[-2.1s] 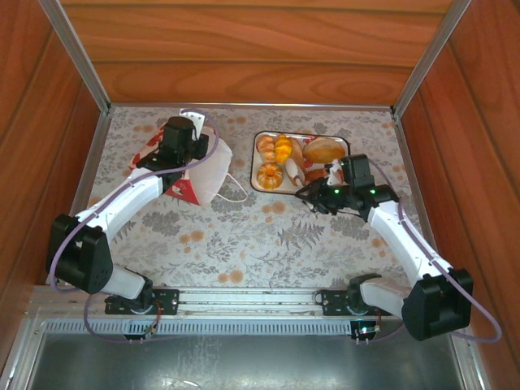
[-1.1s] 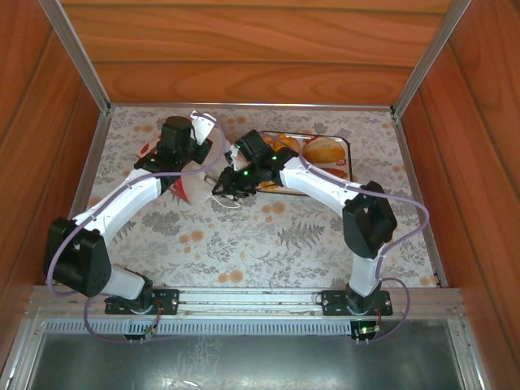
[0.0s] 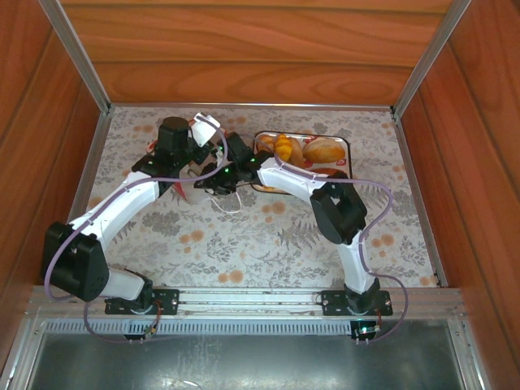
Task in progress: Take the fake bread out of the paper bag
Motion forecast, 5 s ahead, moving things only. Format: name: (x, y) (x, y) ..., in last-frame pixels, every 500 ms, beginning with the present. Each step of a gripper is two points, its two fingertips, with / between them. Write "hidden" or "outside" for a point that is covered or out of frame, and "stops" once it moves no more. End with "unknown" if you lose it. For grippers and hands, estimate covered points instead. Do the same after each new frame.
metal tongs with white tips: (197, 176) (194, 175) (192, 173) (203, 178) (217, 182) (253, 189) (297, 187) (317, 175) (313, 171) (310, 169) (309, 170)
small round striped bread: hidden hidden hidden hidden (197, 165) (231, 164) (282, 164) (310, 161) hidden hidden hidden
robot's left gripper: (207, 131)/(207, 131) (208, 134)/(208, 135) (207, 137)/(208, 137) (206, 136)/(207, 137) (203, 134)/(204, 134) (195, 131)/(195, 131) (196, 128)/(196, 129) stops
robot's right gripper: (195, 187)/(205, 191) (192, 182)/(204, 188) (192, 181)/(198, 184) (200, 187)/(205, 189) (214, 191)/(220, 192) (246, 203)/(252, 204) (305, 203)/(312, 205) (319, 187)/(327, 187) (315, 184)/(327, 182) (305, 180)/(319, 178) (300, 181)/(311, 181)

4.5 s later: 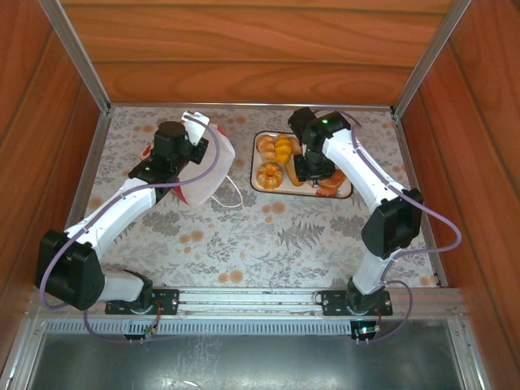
red and white paper bag: (191, 163) (191, 163) (190, 165) (194, 169) (197, 170) (192, 173) (187, 174) (187, 177) (186, 171) (175, 150) (186, 151)
metal tongs with white tips: (310, 169) (309, 170) (301, 167) (286, 175) (241, 196) (245, 192) (261, 191) (288, 186) (318, 184) (323, 193) (317, 218)
robot's left gripper: (199, 129)/(200, 130) (199, 129)/(199, 130) (201, 133)/(201, 133) (207, 139)/(207, 139) (204, 148)/(205, 149) (189, 156)/(190, 157) (185, 153)/(186, 153) (187, 151)/(187, 152) (164, 110)/(165, 110) (152, 114)/(152, 113) (160, 116)/(161, 116)
robot's right gripper: (305, 180)/(319, 178) (300, 181)/(311, 181) (300, 175)/(313, 175) (281, 188)/(293, 189) (235, 210)/(245, 209) (244, 204)/(255, 202) (255, 206)/(265, 203) (290, 193)/(301, 193) (312, 189)/(324, 193) (316, 202)/(328, 206) (305, 233)/(317, 235)

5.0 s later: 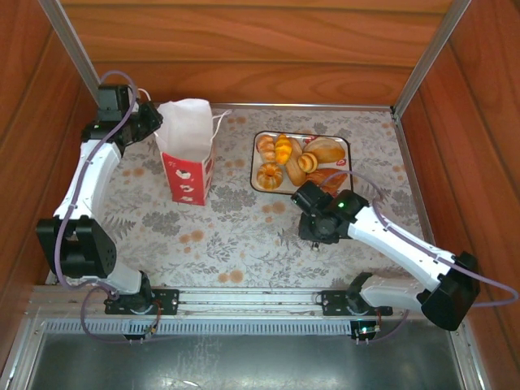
metal tongs with white tips: (317, 218) (307, 222) (297, 226) (288, 230) stops
robot's left gripper: (160, 116)/(161, 116) (167, 116)/(168, 115) (165, 119)/(174, 109) (157, 119)/(171, 105) (140, 126)/(157, 112) (95, 142)/(119, 124) (98, 187)/(123, 170) (118, 189)/(147, 180) (135, 179)/(164, 177) (127, 173)/(155, 169) (127, 174)/(155, 169)
robot's right gripper: (306, 232)/(317, 235) (288, 243)/(300, 245) (280, 239)/(294, 241) (279, 243)/(294, 245) (274, 238)/(303, 240) (292, 208)/(323, 213) (339, 187)/(372, 198) (351, 183)/(382, 193) (346, 182)/(375, 191) (341, 179)/(370, 186) (335, 174)/(362, 177)

